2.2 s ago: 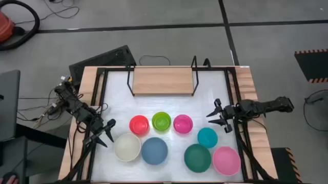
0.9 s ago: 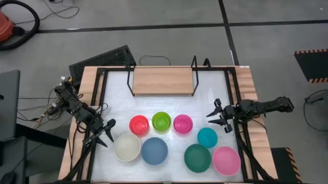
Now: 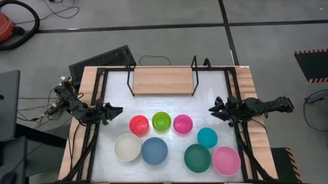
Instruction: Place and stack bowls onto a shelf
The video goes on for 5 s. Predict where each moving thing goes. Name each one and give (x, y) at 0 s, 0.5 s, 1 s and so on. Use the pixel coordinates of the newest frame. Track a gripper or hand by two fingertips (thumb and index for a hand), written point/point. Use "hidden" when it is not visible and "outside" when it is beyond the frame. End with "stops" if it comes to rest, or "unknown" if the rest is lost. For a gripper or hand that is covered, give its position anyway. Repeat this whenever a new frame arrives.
large pink bowl: (227, 161) (227, 161) (227, 161) (227, 161) (227, 161) (227, 161) (227, 161) (227, 161) (215, 138) (201, 110) (187, 82)
robot's left gripper: (123, 108)/(123, 111) (118, 101)/(116, 102) (112, 91)/(110, 93) (105, 83)/(100, 90) (107, 87)/(104, 94) (107, 87)/(104, 94) (107, 87)/(104, 94) (107, 86)/(104, 93) stops
robot's right gripper: (211, 113)/(208, 110) (213, 97)/(211, 95) (224, 87)/(222, 85) (229, 72)/(230, 67) (211, 101)/(215, 95) (216, 133)/(219, 125) (229, 148)/(232, 140) (226, 150)/(229, 142) (229, 147)/(229, 146) (229, 151)/(229, 151) (193, 77)/(193, 77)

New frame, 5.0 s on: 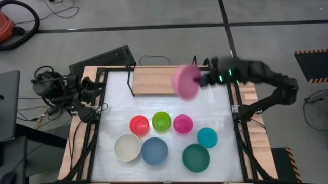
large pink bowl: (187, 82) (186, 76) (185, 69) (184, 66) (183, 72) (185, 73) (185, 75) stops
human hand: outside outside outside (212, 176)/(214, 163) (204, 173)/(207, 162) (203, 172)/(207, 161) (203, 173)/(206, 162) (202, 174)/(206, 162) (202, 174)/(207, 161) (204, 175)/(209, 160) outside
robot's left gripper: (106, 84)/(105, 91) (107, 85)/(105, 91) (106, 84)/(105, 90) (104, 79)/(104, 83) (104, 78)/(104, 82) (104, 79)/(104, 82) (104, 79)/(104, 82) stops
robot's right gripper: (193, 77)/(193, 77) (177, 51)/(177, 51) (181, 61)/(181, 61) (184, 57)/(184, 57) (184, 66)/(184, 66) (188, 66)/(188, 66) (188, 68)/(188, 68) (188, 70)/(188, 69) (187, 71)/(188, 68) (186, 69)/(188, 63) (191, 60)/(195, 54)

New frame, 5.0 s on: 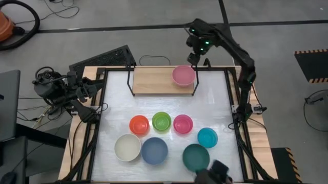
large dark green bowl: (196, 158) (196, 158) (196, 158) (196, 158) (196, 158) (196, 157) (197, 154) (193, 130) (181, 74) (181, 64) (184, 66)
robot's right gripper: (191, 60)/(195, 54) (190, 84)/(195, 78) (203, 127)/(208, 119) (204, 152)/(209, 144) (202, 152)/(207, 145) (204, 149)/(205, 148) (202, 149)/(203, 149) (197, 123)/(198, 123) (187, 62)/(187, 62) (184, 53)/(184, 53) (186, 57)/(186, 56)

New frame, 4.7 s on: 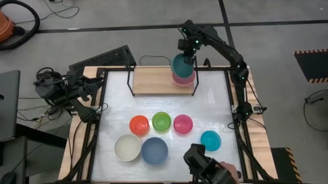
large dark green bowl: (183, 66) (186, 66) (186, 70) (185, 72) stops
human hand: (211, 174)/(214, 162) (210, 172)/(213, 159) (207, 173)/(210, 160) (204, 172)/(208, 158) (204, 172)/(206, 157) (203, 176)/(205, 162) (199, 181)/(201, 170) (198, 182)/(200, 171) (197, 182)/(200, 171) (196, 182)/(199, 171) outside
robot's right gripper: (184, 56)/(184, 56) (187, 57)/(187, 57) (185, 63)/(185, 62) (185, 65)/(185, 64) (184, 66)/(186, 60) (180, 57)/(182, 51) (176, 61)/(176, 60) (177, 64)/(177, 64) (176, 63)/(177, 62) (175, 64)/(176, 63) (173, 77)/(173, 77)

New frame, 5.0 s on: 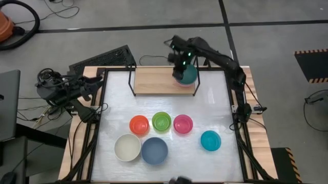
large blue bowl: (154, 151) (154, 151) (154, 151) (154, 151) (154, 151) (154, 151) (154, 154) (159, 139) (167, 99) (183, 68) (187, 63)
human hand: outside outside outside outside outside outside outside outside outside (212, 177)/(211, 165) (213, 171)/(214, 157)
robot's left gripper: (103, 77)/(105, 82) (106, 82)/(107, 88) (108, 89)/(108, 96) (109, 91)/(108, 98) (109, 91)/(108, 98) (109, 91)/(109, 98) (109, 92)/(109, 98) (109, 91)/(109, 98) (108, 88)/(109, 94) (105, 81)/(107, 87) (97, 71)/(101, 74)
robot's right gripper: (173, 77)/(173, 77) (162, 113)/(161, 107) (156, 136)/(157, 129) (153, 146)/(154, 139) (150, 144)/(151, 136) (148, 143)/(149, 136) (156, 143)/(156, 140) (160, 138)/(160, 138) (169, 86)/(169, 85) (184, 55)/(184, 54) (181, 54)/(181, 54)

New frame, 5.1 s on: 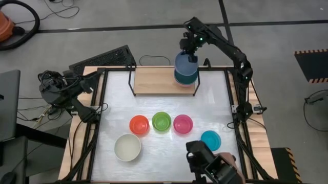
large blue bowl: (187, 63) (186, 65) (185, 66) (185, 69) (185, 70) (186, 71) stops
robot's left gripper: (97, 72)/(101, 74) (98, 72)/(101, 73) (98, 72)/(101, 73) (98, 72)/(101, 73) (98, 72)/(101, 74) (98, 72)/(101, 74) (98, 72)/(101, 74) (98, 72)/(101, 74) (99, 73)/(101, 74) (108, 87)/(108, 92) (112, 123)/(111, 131)
robot's right gripper: (181, 54)/(181, 54) (178, 56)/(178, 56) (178, 58)/(178, 58) (179, 60)/(179, 60) (180, 62)/(180, 62) (181, 62)/(181, 62) (183, 64)/(182, 61) (181, 59)/(180, 55) (177, 62)/(176, 59) (165, 76)/(164, 71) (163, 106)/(162, 101)

